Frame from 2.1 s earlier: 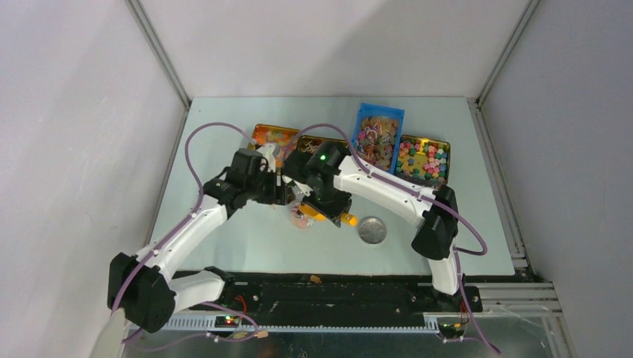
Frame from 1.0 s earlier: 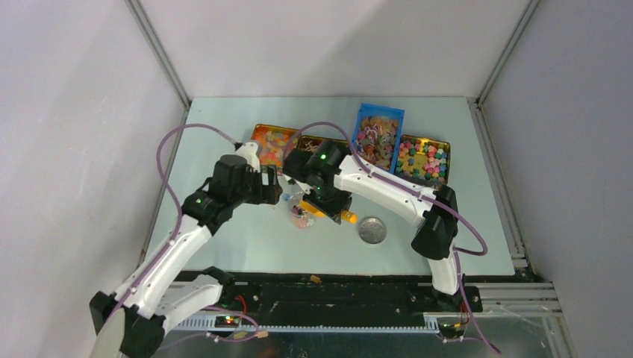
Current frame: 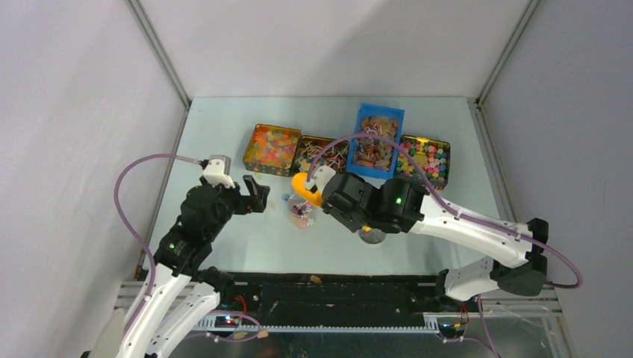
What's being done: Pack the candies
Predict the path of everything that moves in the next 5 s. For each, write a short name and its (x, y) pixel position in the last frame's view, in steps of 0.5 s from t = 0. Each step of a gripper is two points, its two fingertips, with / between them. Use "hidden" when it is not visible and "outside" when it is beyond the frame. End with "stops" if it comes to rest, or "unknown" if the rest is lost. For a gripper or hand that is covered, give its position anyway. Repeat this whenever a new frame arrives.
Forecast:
orange plastic scoop: (320, 198) (327, 191) (354, 182) (375, 172) (353, 157) (323, 158) (325, 162) (326, 165) (326, 167) stops
gold tin of orange gummy candies: (272, 149) (272, 149) (272, 149) (272, 149) (272, 149) (272, 149) (273, 151) (274, 153) (278, 157) stops
gold tin of lollipops: (320, 161) (320, 161) (320, 161) (320, 161) (320, 161) (320, 161) (322, 162) (323, 162) (328, 164) (331, 166) (332, 166)
robot's left gripper: (240, 186)/(268, 186) (246, 187)/(273, 188) (254, 187)/(281, 189) (245, 187)/(270, 185) (240, 186)/(264, 179) (231, 157)/(252, 146) (238, 153)/(255, 141) (251, 159)/(266, 149) (256, 167)/(272, 159) (254, 173)/(273, 165) (228, 155)/(253, 146)
robot's right gripper: (344, 217)/(348, 211) (343, 211)/(347, 206) (361, 201)/(367, 197) (384, 194)/(390, 192) (363, 177)/(368, 174) (334, 176)/(340, 173) (334, 183)/(339, 180) (336, 186)/(341, 183) stops

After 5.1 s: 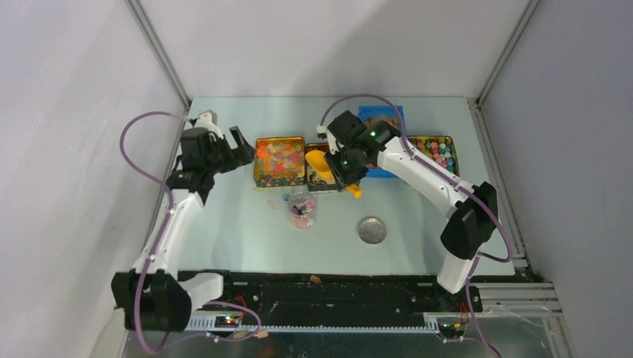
orange plastic scoop: (329, 170) (331, 172) (339, 167) (361, 160) (364, 156) (330, 152) (309, 154) (299, 162) (292, 166) (285, 166) (285, 163)
robot's left gripper: (229, 158)/(254, 150) (227, 160)/(252, 155) (227, 172)/(253, 168) (228, 173)/(253, 170) (229, 174)/(254, 171) (229, 175)/(255, 171) (230, 177)/(255, 172) (239, 179)/(263, 174) (249, 157)/(269, 150) (255, 163)/(272, 157) (252, 163)/(269, 158)
robot's right gripper: (340, 189)/(345, 186) (341, 191)/(347, 188) (345, 186)/(351, 183) (366, 178)/(372, 175) (390, 180)/(396, 179) (354, 171)/(359, 168) (312, 170)/(317, 167) (311, 179)/(315, 175) (300, 181)/(304, 178) (293, 177)/(298, 174) (291, 173)/(296, 171)

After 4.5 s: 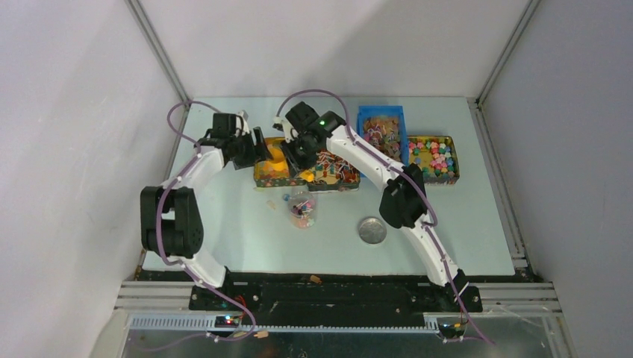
orange plastic scoop: (285, 166) (285, 163) (295, 158) (310, 166) (301, 171) (292, 172) (286, 173) (281, 174) hidden hidden (277, 176)
robot's left gripper: (255, 164)/(272, 158) (252, 162)/(269, 157) (234, 144)/(257, 139) (231, 169)/(255, 165) (234, 172)/(259, 169) (225, 170)/(252, 166) (220, 171)/(247, 166) (213, 170)/(242, 164) (201, 154)/(231, 146) (192, 146)/(223, 137) (194, 151)/(225, 142)
robot's right gripper: (293, 177)/(297, 174) (292, 173)/(296, 171) (302, 170)/(306, 167) (319, 174)/(324, 171) (315, 178)/(318, 173) (309, 177)/(311, 172) (313, 168)/(315, 163) (309, 167)/(310, 161) (304, 171)/(304, 165) (299, 173)/(299, 167) (293, 176)/(294, 171)

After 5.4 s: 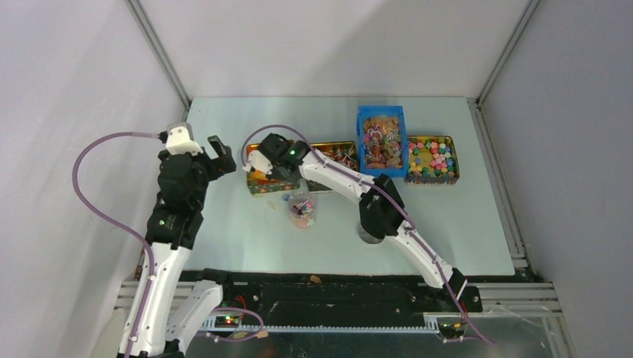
orange plastic scoop: (275, 176) (273, 175) (277, 173) (279, 165) (283, 158) (302, 156) (332, 175) (355, 195) (340, 206) (329, 209) (328, 209)
robot's left gripper: (197, 156)/(228, 147) (199, 159)/(229, 151) (201, 162)/(231, 153) (203, 166)/(232, 158) (209, 173)/(238, 166) (221, 184)/(249, 179) (229, 183)/(257, 181) (235, 184)/(262, 183) stops
robot's right gripper: (293, 178)/(294, 172) (289, 182)/(290, 177) (291, 181)/(293, 176) (294, 178)/(296, 173) (296, 166)/(299, 161) (314, 168)/(317, 163) (345, 193)/(349, 187) (372, 213)/(377, 208) (355, 222)/(359, 216) (342, 220)/(346, 214) (345, 217)/(349, 210)

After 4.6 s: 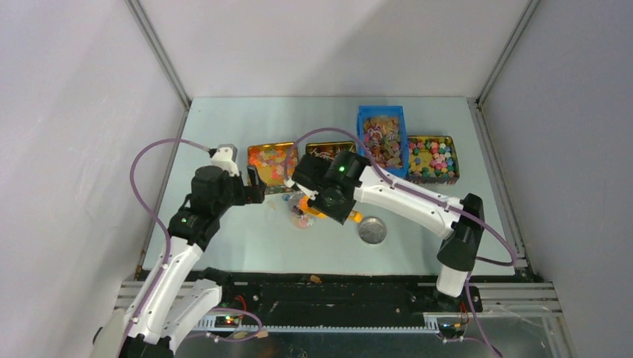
orange plastic scoop: (327, 210) (328, 209) (327, 209) (326, 209) hidden hidden hidden (322, 205) (340, 202) (354, 198) (358, 193)
robot's right gripper: (342, 219)/(346, 213) (345, 216)/(348, 209) (346, 215)/(349, 208) (344, 214)/(346, 207) (344, 213)/(346, 206) (344, 217)/(346, 210) (326, 222)/(328, 215) (338, 219)/(342, 214) (361, 216)/(366, 212) (360, 218)/(365, 215) (366, 212)/(371, 209)

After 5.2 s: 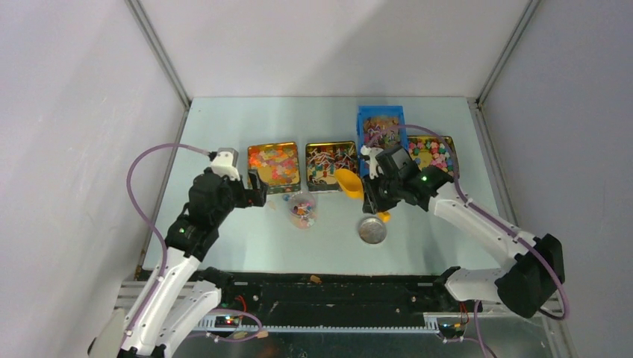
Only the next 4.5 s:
orange plastic scoop: (359, 192) (355, 176) (347, 167) hidden hidden hidden (331, 172) stops
robot's right gripper: (365, 209)/(370, 207) (360, 194)/(365, 191) (363, 173)/(368, 169) (359, 178)/(362, 173) (356, 178)/(358, 172) (346, 178)/(349, 173) (345, 181)/(349, 177) (340, 183)/(344, 179) stops

